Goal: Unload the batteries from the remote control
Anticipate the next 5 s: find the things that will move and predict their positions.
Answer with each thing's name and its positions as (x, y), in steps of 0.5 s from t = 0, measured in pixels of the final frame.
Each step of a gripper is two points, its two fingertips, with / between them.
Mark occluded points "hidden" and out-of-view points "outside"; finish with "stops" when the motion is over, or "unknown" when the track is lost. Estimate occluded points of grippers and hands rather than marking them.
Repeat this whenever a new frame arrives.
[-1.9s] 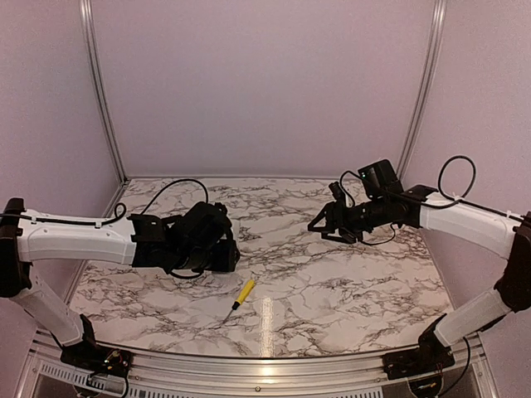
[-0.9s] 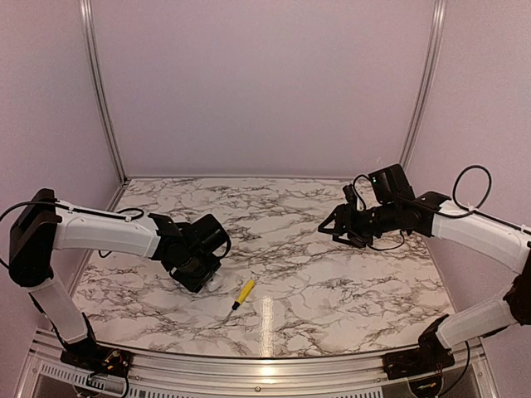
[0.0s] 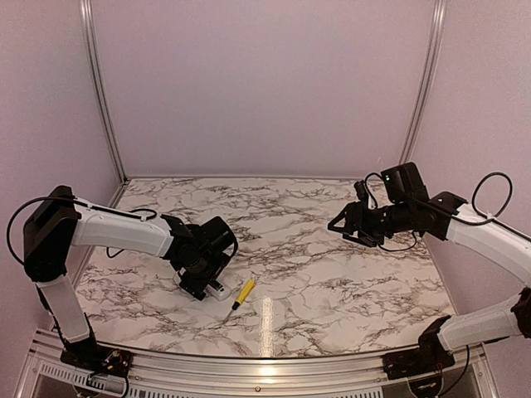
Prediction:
yellow-handled screwdriver: (240, 298) (240, 298) (240, 298) (240, 298) (240, 299) (242, 300) (247, 302) (250, 304) (249, 301) (251, 287) (270, 263)
robot's left gripper: (203, 293)/(221, 268) (187, 267)/(212, 253) (197, 267)/(222, 275) (215, 287)/(235, 304) (224, 299)/(241, 316) (227, 309)/(239, 320) (237, 313)/(240, 316) (239, 314)/(240, 315) (236, 312)/(237, 312) (237, 298)/(238, 299) (257, 270)/(258, 271)
robot's right gripper: (329, 226)/(343, 235) (331, 230)/(345, 238) (331, 234)/(347, 241) (328, 242)/(344, 248) (322, 239)/(344, 247) (321, 241)/(344, 248) (320, 245)/(343, 251) (319, 241)/(342, 248) (323, 238)/(346, 245) (316, 233)/(334, 245) (307, 232)/(316, 254)

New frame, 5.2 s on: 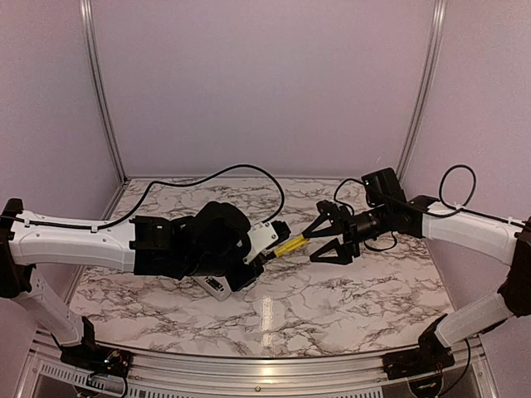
yellow-handled screwdriver: (280, 251) (285, 254) (287, 255) (288, 254) (288, 248) (290, 247) (295, 246) (302, 243) (311, 243) (315, 247) (314, 250)
robot's left gripper: (264, 261)/(265, 261) (269, 264)/(269, 265) (270, 263)/(270, 264) (271, 263)/(271, 264) (271, 254)/(279, 276) (224, 235)/(242, 278) (199, 242)/(210, 286) (200, 266)/(194, 303) (211, 271)/(201, 303) (222, 267)/(213, 297) (224, 273)/(219, 296)
robot's right gripper: (304, 235)/(311, 258) (291, 243)/(297, 263) (284, 246)/(288, 259) (285, 251)/(287, 257) (285, 250)/(286, 254) (287, 248)/(289, 251) (292, 241)/(294, 243) (300, 241)/(302, 244) (313, 247)/(315, 249) stops

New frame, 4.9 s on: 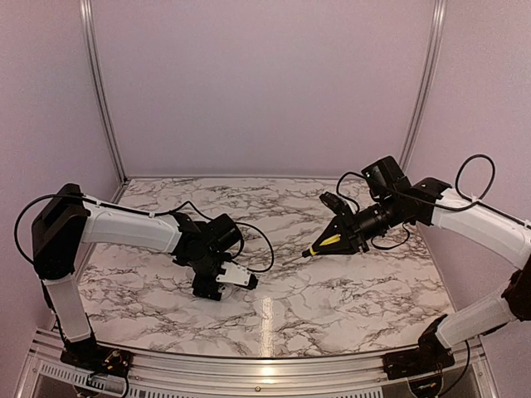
yellow-handled screwdriver: (314, 250) (318, 251) (321, 252) (327, 253) (332, 254) stops
white remote control: (209, 283) (213, 283) (214, 284) (215, 284) (215, 284) (215, 284) (215, 284) (219, 286) (241, 301) (268, 303) (271, 307)
small black battery: hidden hidden hidden (222, 280) (222, 280) (222, 280) (223, 281) (227, 283) (251, 297) (278, 300) (281, 303)
robot's left gripper: (224, 273)/(217, 298) (228, 274)/(227, 289) (238, 272)/(239, 282) (233, 262)/(240, 286) (196, 266)/(203, 289) (197, 271)/(203, 292) (199, 278)/(202, 297) (201, 280)/(204, 294) (225, 296)/(228, 310) (255, 303)/(259, 318) (256, 304)/(260, 319)
robot's right gripper: (314, 248)/(316, 250) (317, 251)/(319, 253) (319, 252)/(321, 254) (327, 251)/(329, 253) (333, 253)/(334, 255) stops

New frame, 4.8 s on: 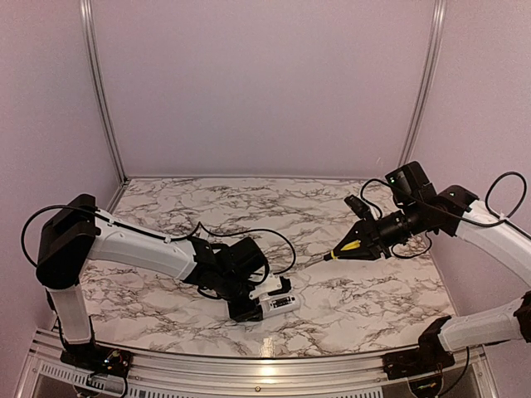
yellow-handled screwdriver: (336, 254) (336, 254) (336, 253) (335, 250) (331, 248) (323, 255) (318, 262) (316, 263) (315, 264) stops
robot's left gripper: (257, 304)/(260, 319) (254, 299)/(261, 322) (253, 266)/(266, 300) (225, 205)/(256, 233) (229, 215)/(254, 247) (231, 277)/(242, 311) (242, 289)/(251, 320) (245, 298)/(254, 326) (253, 298)/(260, 318) (256, 301)/(260, 316) (257, 297)/(261, 312)
robot's right gripper: (335, 252)/(338, 254) (335, 252)/(338, 254) (336, 252)/(338, 254) (334, 249)/(336, 251) (331, 247)/(333, 248) (325, 256)/(328, 257) (314, 263)/(318, 264) (313, 266)/(317, 267) stops

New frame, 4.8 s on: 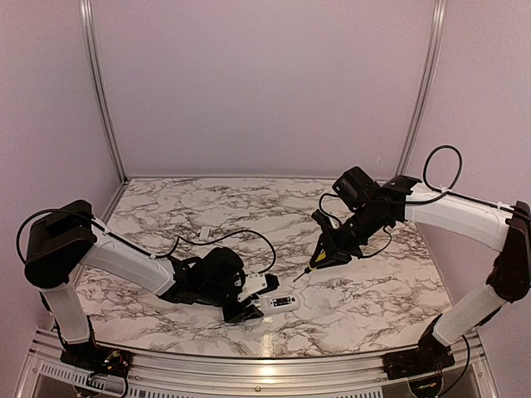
yellow-handled screwdriver: (313, 265) (311, 273) (309, 272) (308, 275) (306, 275) (306, 275) (309, 277) (310, 277) stops
robot's right gripper: (311, 265)/(315, 266) (310, 274)/(314, 275) (307, 274)/(311, 274) (306, 277)/(310, 277) (305, 277)/(308, 278) (304, 277)/(308, 278) (306, 278)/(310, 279) (308, 278)/(311, 279) stops

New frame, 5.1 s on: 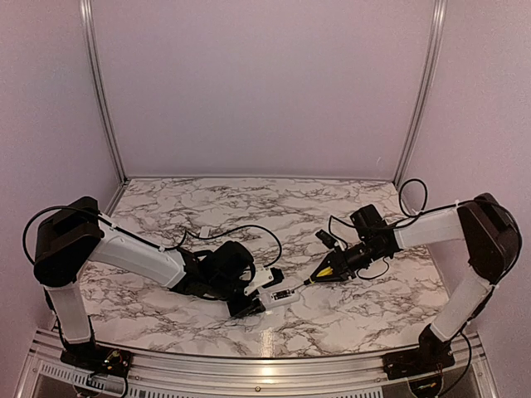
yellow-handled screwdriver: (314, 278) (314, 278) (314, 278) (314, 277) (308, 274) (305, 278) (307, 281) (312, 277) (317, 273) (322, 270) (325, 270)
small black battery: (283, 295) (283, 295) (283, 295) (283, 295) (280, 294) (285, 314) stops
robot's left gripper: (258, 296)/(263, 311) (258, 296)/(263, 311) (258, 296)/(263, 311) (258, 296)/(263, 311) (262, 295)/(268, 309) (265, 294)/(271, 308) (265, 294)/(271, 308) (263, 294)/(269, 307) (255, 292)/(265, 312) (249, 289)/(257, 308) (254, 287)/(259, 305)
robot's right gripper: (310, 280)/(312, 281) (310, 279)/(312, 280) (310, 279)/(312, 280) (310, 278)/(312, 279) (303, 275)/(304, 276) (302, 279)/(303, 280) (304, 282)/(305, 283) (310, 277)/(311, 277) (316, 272)/(318, 272) (321, 270)/(322, 271) (323, 270)/(325, 271)

